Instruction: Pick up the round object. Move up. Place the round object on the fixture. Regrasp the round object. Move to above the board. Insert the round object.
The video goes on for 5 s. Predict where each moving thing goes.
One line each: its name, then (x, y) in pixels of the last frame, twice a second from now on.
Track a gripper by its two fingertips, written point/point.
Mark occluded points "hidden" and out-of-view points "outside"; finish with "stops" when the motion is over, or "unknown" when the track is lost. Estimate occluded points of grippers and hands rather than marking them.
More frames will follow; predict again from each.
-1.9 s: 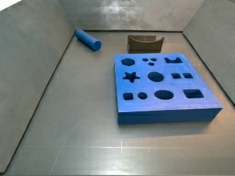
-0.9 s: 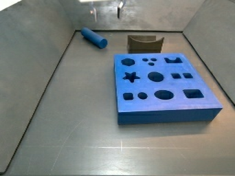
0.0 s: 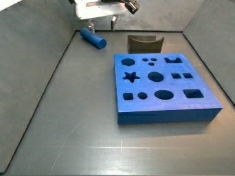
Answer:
blue cylinder: (93, 38) (89, 39) (88, 39) (88, 39) (88, 38) (87, 31) (87, 23) (86, 15) (86, 3) (89, 0) (91, 0)
gripper: (112, 31)/(95, 34) (100, 37)/(82, 41) (94, 40)/(86, 42) (94, 41)/(86, 43) (92, 41)/(84, 43) (91, 34)/(83, 36) (90, 26)/(82, 28) (90, 18)/(81, 20) (89, 6)/(79, 7) outside outside

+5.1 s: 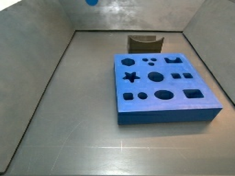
blue cylinder: (91, 0) (103, 1) (114, 1) (124, 1) (133, 2) (142, 3) (148, 5) (149, 20) (148, 31) (147, 35) (147, 35)
gripper: outside (111, 0)/(101, 1) (122, 2)/(111, 3) (131, 4)/(120, 5) (141, 4)/(129, 5) (151, 4)/(139, 5) (154, 12)/(143, 12) (152, 33)/(142, 32) (151, 43)/(142, 42) (159, 36)/(137, 35) (163, 17)/(139, 17)

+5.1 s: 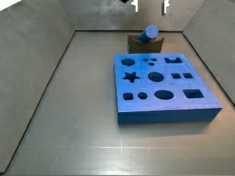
gripper: (163, 15)/(139, 14) outside outside outside outside outside outside outside (166, 6)/(140, 6) (163, 26)/(139, 26) (154, 36)/(144, 37)

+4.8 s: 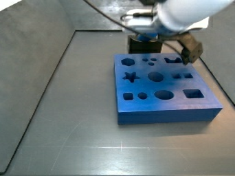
blue cylinder: (147, 35) (151, 28) (152, 15) (154, 1) hidden hidden (117, 1) (117, 4) (126, 7) (141, 18) (154, 28)
gripper: (161, 35)/(137, 35) (158, 29)/(147, 29) (164, 12)/(151, 12) outside outside outside outside outside outside (160, 1)/(139, 0) (169, 13)/(149, 12)

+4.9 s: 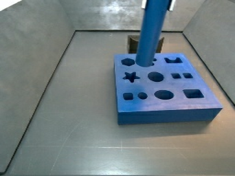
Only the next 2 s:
blue cylinder: (153, 26) (161, 34) (169, 42) (169, 49) (164, 54)
gripper: (167, 11)/(147, 10) (176, 21)/(157, 20) (183, 33)/(166, 32) (180, 35)/(163, 35) (174, 49)/(158, 49)

